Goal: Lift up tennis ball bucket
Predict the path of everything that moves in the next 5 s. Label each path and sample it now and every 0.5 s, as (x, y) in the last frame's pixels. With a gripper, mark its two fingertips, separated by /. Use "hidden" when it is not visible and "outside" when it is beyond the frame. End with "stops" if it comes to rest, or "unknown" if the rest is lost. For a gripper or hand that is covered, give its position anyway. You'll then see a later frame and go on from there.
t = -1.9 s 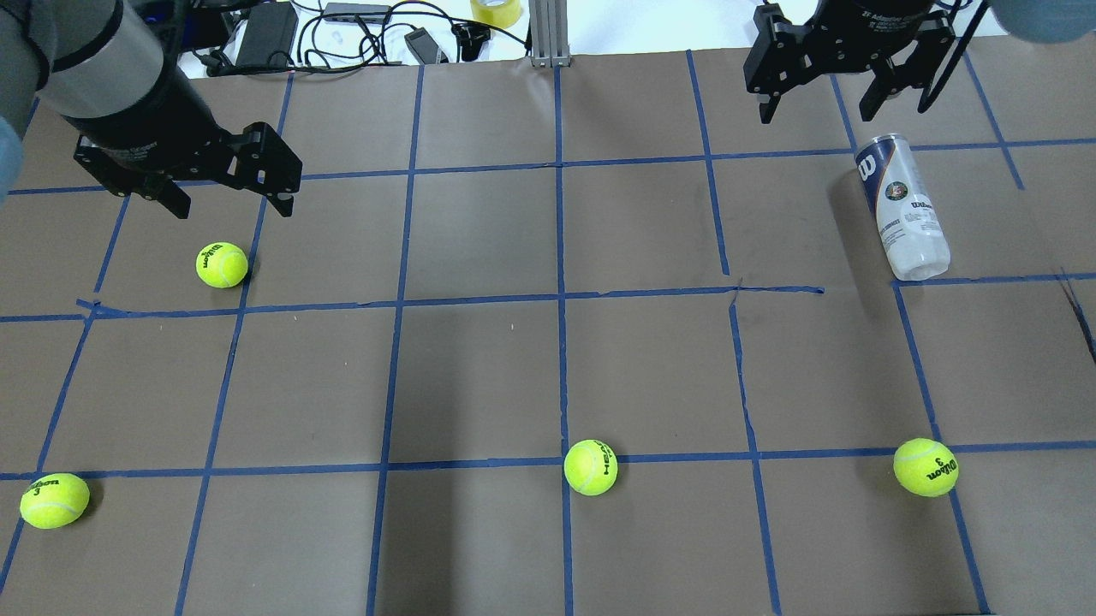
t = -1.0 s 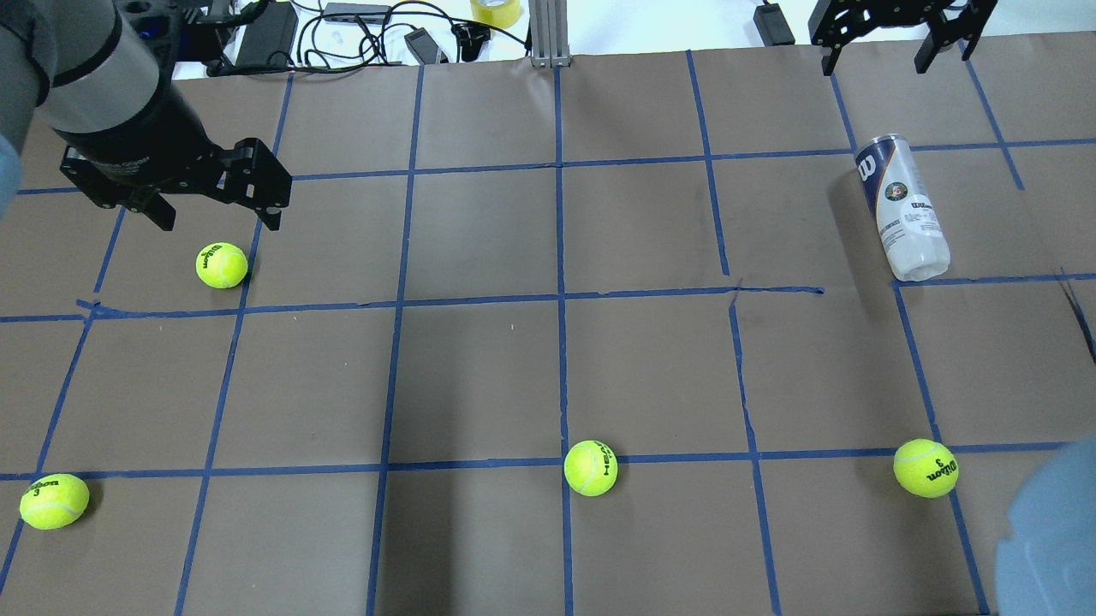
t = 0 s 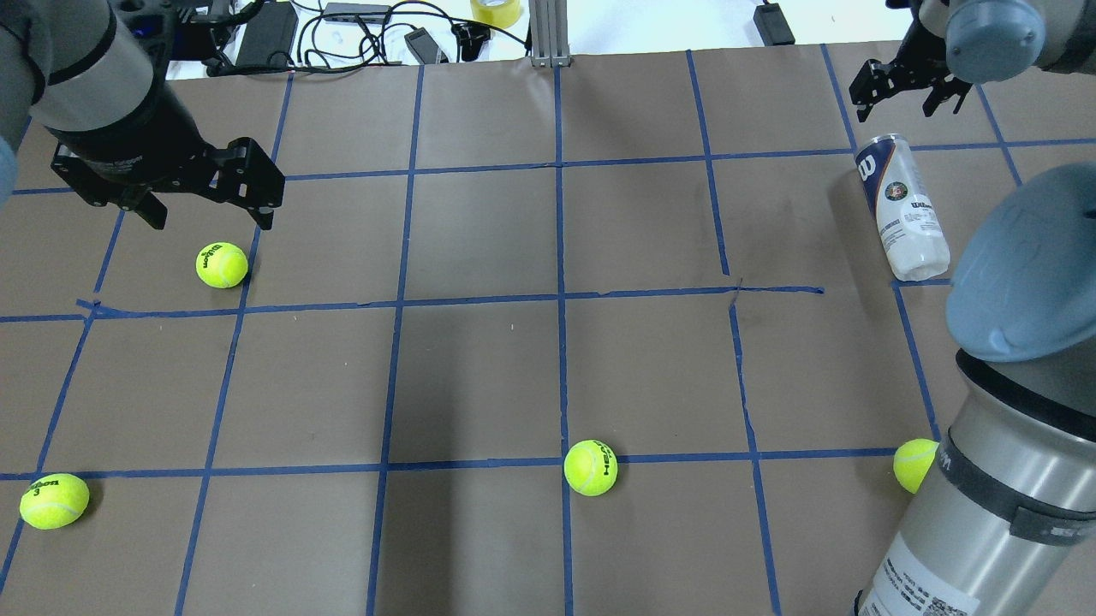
white and blue tennis ball can: (902, 207) (903, 207) (904, 205) (884, 201) (793, 197) (702, 193) (639, 212) (585, 239) (531, 266) (520, 276) (519, 277)
robot's left gripper: (167, 221)/(265, 221) (167, 221)/(265, 221) (166, 220)/(264, 220) (137, 220)/(238, 220) (127, 223)/(229, 223) (47, 211)/(152, 206) outside/(77, 204) outside/(70, 209) outside/(71, 211) outside/(71, 211) (24, 215)/(113, 195)
robot's right gripper: (864, 115)/(926, 110) (865, 149)/(922, 146) (860, 161)/(916, 158) (857, 149)/(901, 143) (762, 140)/(803, 118) (610, 177)/(637, 137) (477, 249)/(485, 200) (457, 279)/(455, 232) (465, 291)/(462, 245) (460, 298)/(458, 243) (497, 239)/(507, 180)

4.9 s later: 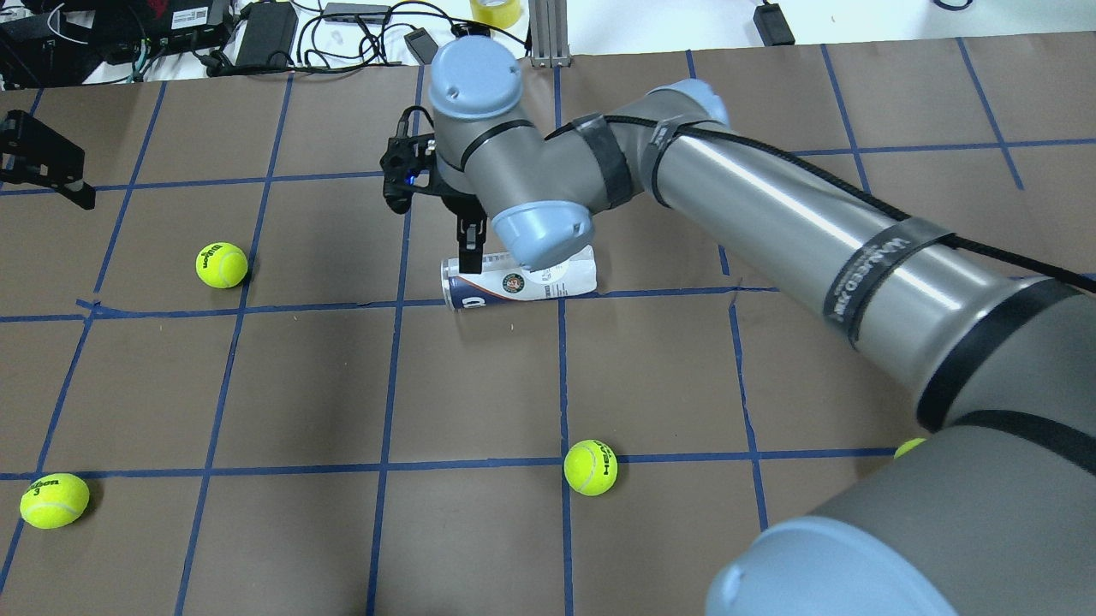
white and blue tennis ball can: (519, 277) (519, 277) (519, 277) (519, 277) (519, 277) (519, 277) (523, 277) (499, 229) (462, 166) (442, 147) (453, 158)
robot's left gripper: outside/(89, 202) (141, 201)/(210, 173) (295, 210)/(346, 180) (376, 236)/(418, 206) (419, 278)/(459, 249) (447, 294)/(486, 263) (470, 298)/(500, 276) (477, 233)/(485, 224) (453, 114)/(455, 113) (458, 124)/(459, 124) (477, 154)/(479, 154)
robot's right gripper: (472, 264)/(476, 205) (588, 184)/(615, 125) (696, 172)/(755, 124) (727, 137)/(817, 120) (743, 124)/(838, 120) (762, 118)/(860, 119) (765, 113)/(865, 125) (768, 119)/(868, 133) (793, 123)/(897, 129) (790, 137)/(893, 141) (790, 137)/(893, 141)

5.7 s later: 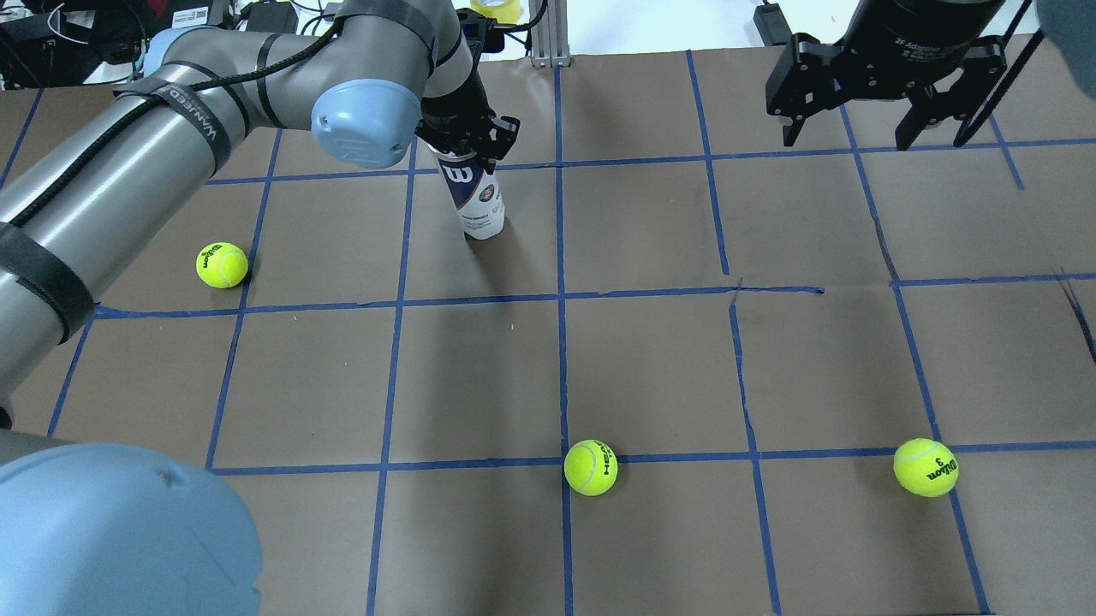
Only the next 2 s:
robot's left gripper: (470, 167)/(492, 169) (438, 129)/(507, 133) (328, 89)/(410, 85) (232, 146)/(320, 135) (196, 190)/(288, 180)

